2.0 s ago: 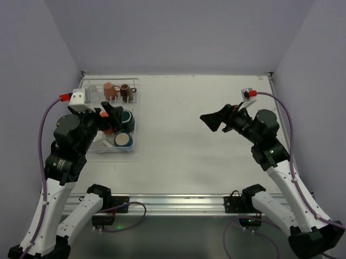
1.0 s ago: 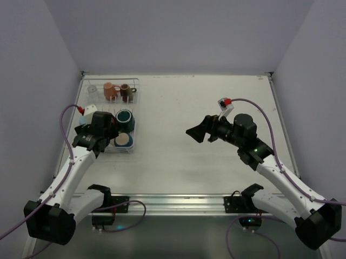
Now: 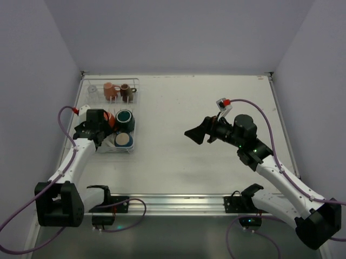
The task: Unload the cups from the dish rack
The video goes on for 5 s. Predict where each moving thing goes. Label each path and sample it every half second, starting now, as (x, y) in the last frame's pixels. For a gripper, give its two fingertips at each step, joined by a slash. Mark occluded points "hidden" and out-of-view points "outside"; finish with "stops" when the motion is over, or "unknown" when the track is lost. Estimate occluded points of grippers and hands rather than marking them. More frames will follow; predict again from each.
white mug: (101, 141) (100, 136) (120, 117) (138, 112) (145, 118) (151, 122) (197, 106) (233, 103) (233, 106) (234, 110) (234, 110)
robot's left gripper: (92, 139)/(106, 131) (87, 134)/(102, 126) (101, 114)/(114, 108) (126, 108)/(133, 107) (135, 111)/(140, 113) (135, 109)/(141, 111) (117, 122)/(133, 123) (120, 129)/(137, 132) (119, 129)/(136, 131) (119, 130)/(137, 131) (108, 120)/(127, 115)
robot's right gripper: (185, 132)/(196, 128) (175, 135)/(185, 132) (157, 128)/(163, 127) (153, 116)/(157, 116) (148, 110)/(149, 111) (152, 117)/(151, 117) (193, 96)/(194, 96) (227, 102)/(228, 102) (225, 103)/(227, 103) (225, 109)/(227, 109) (222, 95)/(240, 97)

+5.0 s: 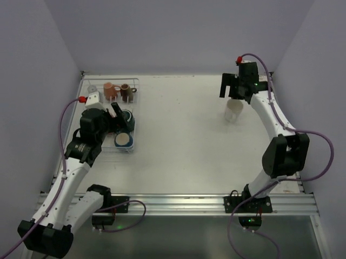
light blue mug: hidden hidden hidden (88, 128) (88, 127) (92, 121) (112, 113) (126, 109) (131, 112) (143, 123) (193, 110)
robot's left gripper: (107, 120)/(126, 115) (98, 115)/(117, 107) (79, 124)/(96, 112) (79, 129)/(94, 118) (81, 127)/(94, 119) (69, 117)/(83, 107) (104, 108)/(113, 102) (118, 106)/(123, 104) (125, 108)/(129, 107) (110, 98)/(121, 97) (103, 123)/(121, 121)
robot's right gripper: (222, 94)/(240, 96) (188, 106)/(204, 103) (182, 109)/(197, 105) (179, 111)/(193, 108) (177, 113)/(191, 108) (161, 118)/(173, 113) (149, 121)/(153, 118) (140, 117)/(142, 114) (132, 114)/(132, 112) (140, 124)/(141, 123) (192, 106)/(194, 105)

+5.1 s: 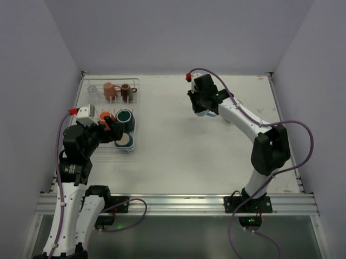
orange mug: (106, 123) (106, 123) (106, 123) (106, 123) (106, 123) (106, 123) (106, 123) (104, 120) (107, 113) (120, 109) (130, 110)
robot's left gripper: (106, 125)/(124, 124) (107, 125)/(126, 125) (107, 125)/(126, 125) (105, 126)/(124, 123) (100, 118)/(119, 112) (95, 117)/(113, 111) (98, 120)/(115, 115) (97, 121)/(111, 116) (90, 112)/(106, 106) (114, 110)/(124, 104) (122, 106)/(128, 104)
robot's right gripper: (194, 108)/(196, 107) (202, 112)/(204, 111) (200, 114)/(202, 113) (197, 111)/(208, 104) (184, 101)/(201, 92) (183, 104)/(199, 96) (181, 105)/(197, 97) (176, 107)/(192, 98) (151, 118)/(162, 113) (140, 121)/(144, 118) (140, 120)/(143, 116)

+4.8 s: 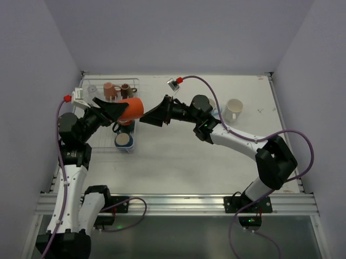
orange mug: (129, 110) (132, 110) (143, 111) (167, 110) (180, 107) stops
robot's left gripper: (120, 108)/(127, 104) (124, 106)/(129, 104) (122, 106)/(131, 104) (103, 119)/(121, 116) (106, 126)/(123, 124) (108, 128)/(125, 125) (111, 123)/(128, 120) (114, 114)/(132, 113) (116, 117)/(133, 117) (117, 116)/(134, 117) (113, 116)/(130, 116)
robot's right gripper: (140, 119)/(143, 116) (137, 119)/(138, 115) (138, 119)/(138, 119) (167, 107)/(167, 107) (176, 113)/(177, 113) (177, 113)/(177, 112) (172, 113)/(180, 107) (170, 105)/(183, 97) (169, 108)/(183, 99) (168, 108)/(181, 100) (163, 110)/(177, 102)

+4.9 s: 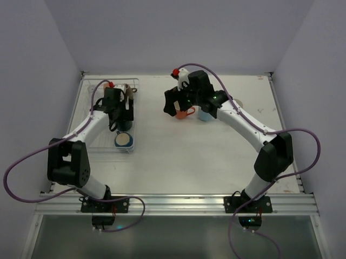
dark green mug: (122, 120) (122, 107) (137, 113) (144, 113) (147, 114) (168, 122) (206, 135) (219, 131) stops
robot's left gripper: (114, 116)/(131, 116) (111, 104)/(129, 102) (135, 113)/(144, 112) (134, 112)/(142, 112) (140, 114)/(146, 114) (137, 113)/(146, 114) (116, 125)/(134, 126) (111, 129)/(130, 128) (113, 140)/(131, 137) stops
robot's right gripper: (165, 110)/(178, 101) (158, 114)/(164, 111) (156, 112)/(157, 110) (160, 116)/(162, 113) (149, 123)/(149, 120) (157, 126)/(157, 125) (204, 134)/(205, 134) (211, 130)/(212, 130) (202, 126)/(217, 126) (193, 128)/(207, 126) (184, 130)/(198, 126)

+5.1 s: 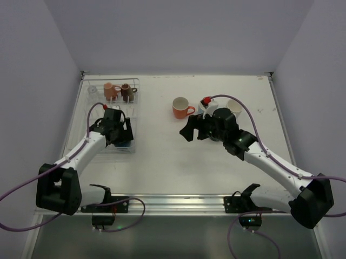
dark blue round mug: (122, 139) (128, 114) (139, 115) (144, 117) (145, 117) (159, 137) (183, 145) (190, 134) stops
robot's left gripper: (114, 141)/(131, 137) (119, 116)/(134, 113) (137, 117)/(143, 115) (139, 118)/(144, 116) (141, 119)/(145, 116) (130, 115)/(141, 112) (114, 121)/(132, 117) (115, 122)/(133, 119) (117, 102)/(135, 97) (120, 90)/(135, 86) (119, 85)/(133, 82)
robot's right gripper: (180, 131)/(195, 127) (157, 140)/(164, 133) (146, 133)/(151, 126) (144, 131)/(148, 122) (141, 129)/(142, 126) (154, 142)/(155, 142) (176, 150)/(176, 150) (182, 137)/(183, 136) (179, 135)/(192, 130) (180, 144)/(191, 138) (178, 143)/(188, 138)

